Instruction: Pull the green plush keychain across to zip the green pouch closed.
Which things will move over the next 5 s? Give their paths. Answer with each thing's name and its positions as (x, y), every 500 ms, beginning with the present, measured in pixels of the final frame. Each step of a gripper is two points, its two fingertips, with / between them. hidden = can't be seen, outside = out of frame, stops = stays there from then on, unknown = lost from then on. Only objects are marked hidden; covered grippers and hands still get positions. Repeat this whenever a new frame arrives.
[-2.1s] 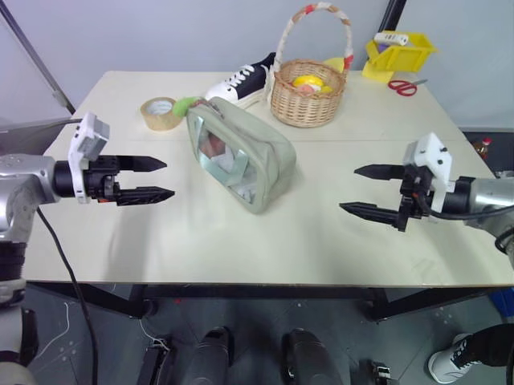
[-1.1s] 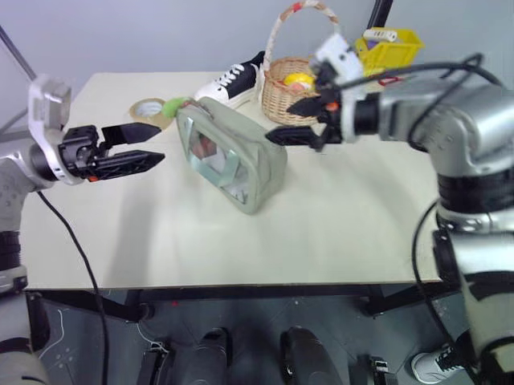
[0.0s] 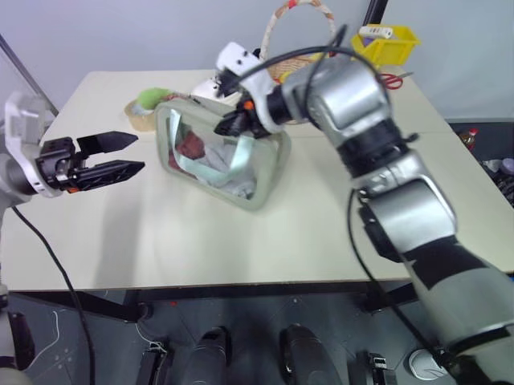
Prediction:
green zippered pouch: (222, 151) (236, 196) (239, 196) (240, 195) (239, 195) (238, 195) stops
green plush keychain: (156, 99) (160, 176) (164, 175) (165, 173) (165, 166) (173, 154) (174, 153) (176, 149) (179, 143) (211, 159) (214, 161)
left gripper: (138, 137)/(145, 164) (143, 139)/(148, 167) (148, 146)/(152, 173) (154, 153)/(158, 179) (158, 173)/(166, 191) (163, 171)/(165, 177) (153, 164)/(159, 189) (163, 146)/(167, 164) (174, 147)/(175, 153) (204, 156)/(207, 188) (176, 169)/(175, 196)
right gripper: (222, 118)/(214, 132) (249, 174)/(245, 194) (271, 164)/(272, 202) (295, 176)/(291, 187) (293, 176)/(289, 188) (292, 179)/(288, 190) (292, 183)/(288, 193) (292, 184)/(287, 195) (292, 184)/(287, 195) stops

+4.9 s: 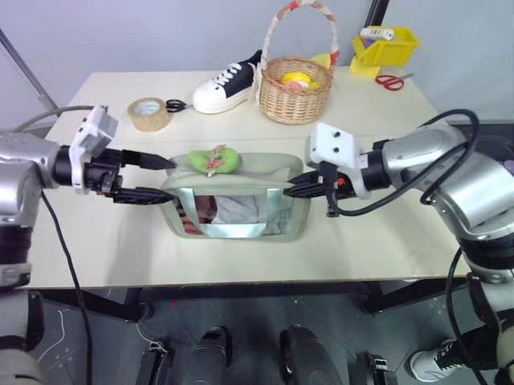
green plush keychain: (214, 160) (213, 162) (217, 160) (222, 151) (222, 157) (230, 156) (234, 149) (337, 156) (347, 203) (329, 218) (319, 220)
left gripper: (177, 165)/(175, 197) (172, 186)/(177, 192) (176, 183)/(181, 188) (177, 184)/(182, 188) (177, 184)/(182, 188) (177, 183)/(181, 188) (177, 183)/(181, 188) (177, 183)/(181, 188) (179, 186)/(184, 190) (178, 178)/(182, 190) (177, 164)/(180, 189)
right gripper: (288, 181)/(284, 192) (288, 181)/(284, 192) (248, 132)/(244, 161) (217, 153)/(213, 160) (218, 158)/(213, 164) (227, 143)/(223, 174) (233, 153)/(230, 161) (334, 158)/(330, 164) (348, 203)/(343, 209) (340, 198)/(332, 214) (348, 167)/(334, 199)

